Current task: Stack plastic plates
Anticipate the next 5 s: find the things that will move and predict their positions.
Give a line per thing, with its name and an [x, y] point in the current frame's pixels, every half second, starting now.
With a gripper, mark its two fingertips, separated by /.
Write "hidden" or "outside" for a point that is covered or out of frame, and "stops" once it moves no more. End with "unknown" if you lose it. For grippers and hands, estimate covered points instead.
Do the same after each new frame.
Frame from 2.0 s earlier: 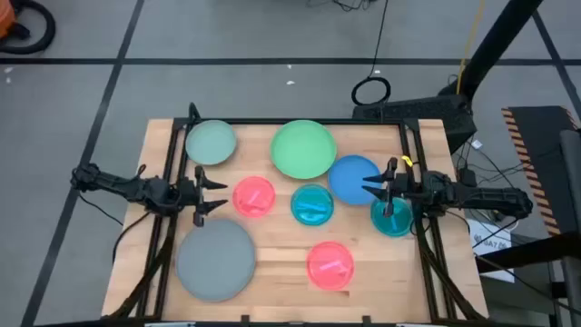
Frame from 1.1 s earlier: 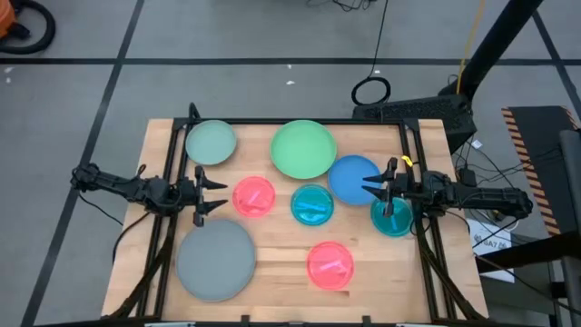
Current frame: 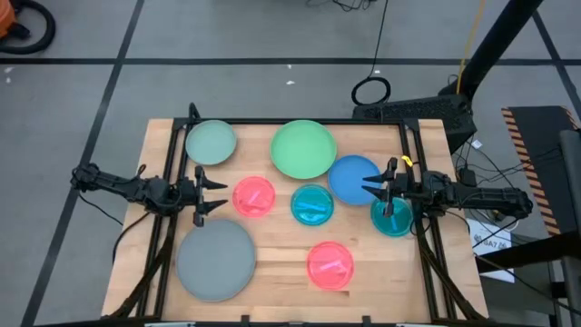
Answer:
robot's left gripper: [228, 188]/[228, 202] [228, 187]/[227, 201] [211, 167]/[209, 181] [226, 166]/[227, 177] [247, 161]/[253, 171] [264, 142]/[272, 152] [261, 121]/[269, 130] [275, 119]/[283, 126] [277, 126]/[285, 132] [273, 133]/[282, 139] [274, 130]/[283, 136]
robot's right gripper: [361, 188]/[362, 182] [361, 188]/[362, 182] [362, 185]/[363, 179] [371, 175]/[372, 168] [371, 178]/[372, 171] [372, 165]/[374, 158] [360, 162]/[363, 156] [358, 154]/[361, 148] [358, 153]/[361, 148] [358, 153]/[362, 147] [361, 148]/[364, 142]

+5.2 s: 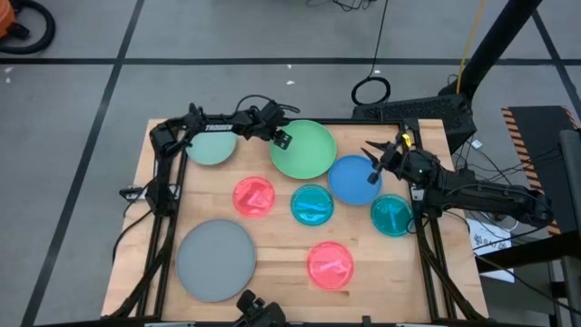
large green plate: [303, 149] [304, 149] [306, 150] [306, 148] [305, 152] [290, 193] [265, 233] [245, 248] [227, 268] [216, 272] [213, 263]
robot's left gripper: [273, 132]/[282, 138] [275, 134]/[281, 138] [281, 134]/[281, 134] [284, 115]/[285, 115] [286, 122]/[287, 122] [278, 153]/[278, 154] [252, 192]/[252, 192] [227, 204]/[227, 204] [217, 230]/[217, 230] [203, 228]/[204, 228] [196, 222]/[196, 222]

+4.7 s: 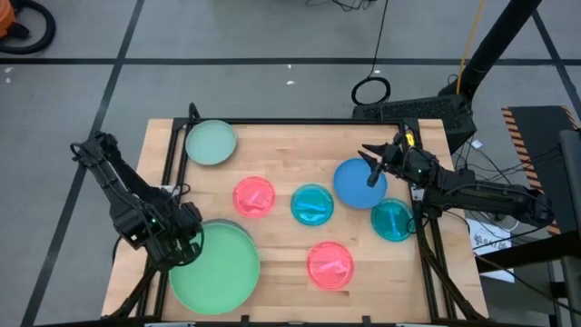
large green plate: [214, 269] [212, 258] [212, 253] stops
robot's left gripper: [201, 229]/[201, 230] [194, 221]/[194, 221] [191, 219]/[192, 220] [190, 218]/[191, 219] [220, 206]/[222, 208] [256, 184]/[256, 187] [268, 156]/[268, 158] [263, 144]/[263, 146] [263, 144]/[263, 147] [261, 151]/[262, 153] [263, 156]/[263, 158]
robot's right gripper: [358, 150]/[361, 145] [355, 152]/[359, 148] [354, 153]/[358, 149] [354, 153]/[358, 149] [351, 158]/[354, 153] [339, 169]/[341, 164] [324, 176]/[326, 171] [328, 179]/[330, 175] [319, 192]/[322, 188] [330, 199]/[333, 194] [334, 194]/[337, 189]

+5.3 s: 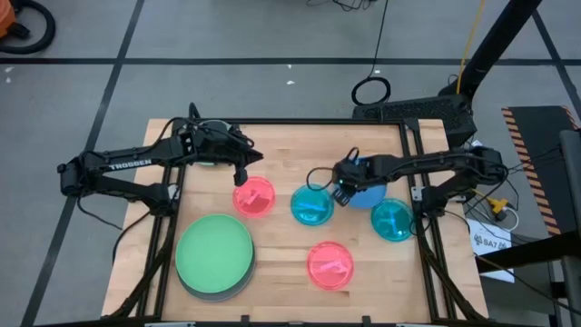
blue plate: [360, 183] [360, 183] [360, 183] [360, 183] [360, 183] [356, 178] [352, 173] [346, 168] [328, 168] [297, 194] [267, 219]
robot's left gripper: [263, 156]/[263, 158] [258, 153]/[258, 155] [258, 152]/[259, 154] [258, 152]/[259, 154] [258, 152]/[259, 154] [258, 152]/[259, 154] [258, 152]/[259, 154] [260, 150]/[261, 153] [265, 158]/[266, 160] [252, 163]/[252, 165] [240, 173]/[241, 175]
robot's right gripper: [344, 187]/[348, 183] [368, 177]/[373, 173] [374, 163]/[381, 158] [373, 164]/[382, 159] [374, 170]/[383, 166] [369, 170]/[373, 168] [370, 166]/[370, 166] [370, 156]/[370, 156] [346, 154]/[347, 154] [312, 177]/[312, 177] [279, 198]/[279, 198]

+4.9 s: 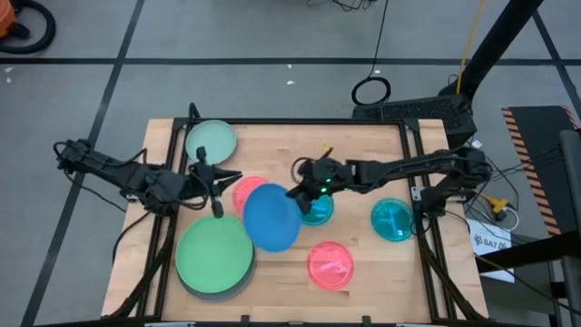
blue plate: [272, 217] [247, 227] [227, 241] [221, 250] [223, 248] [222, 249] stops
robot's left gripper: [242, 172]/[243, 175] [235, 180]/[236, 183] [234, 177]/[235, 180] [234, 178]/[235, 180] [234, 179]/[234, 182] [234, 179]/[234, 182] [234, 179]/[235, 182] [233, 181]/[234, 183] [240, 187]/[241, 189] [248, 178]/[249, 180] [246, 159]/[248, 160]
robot's right gripper: [286, 194]/[286, 194] [258, 205]/[258, 205] [237, 214]/[237, 214] [232, 223]/[232, 223] [234, 219]/[234, 218] [233, 221]/[235, 217] [237, 216]/[238, 210] [274, 208]/[274, 202] [298, 205]/[298, 199] [306, 189]/[307, 182] [309, 184]/[310, 178]

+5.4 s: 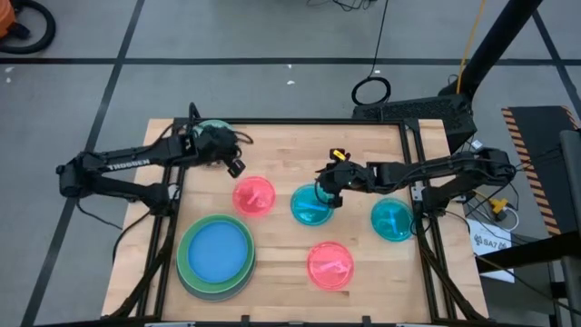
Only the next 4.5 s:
robot's left gripper: [238, 147]/[240, 149] [231, 144]/[233, 145] [226, 143]/[228, 144] [226, 147]/[228, 148] [225, 148]/[227, 150] [225, 151]/[226, 152] [225, 151]/[226, 152] [225, 157]/[226, 158] [223, 155]/[224, 157] [220, 158]/[225, 162]

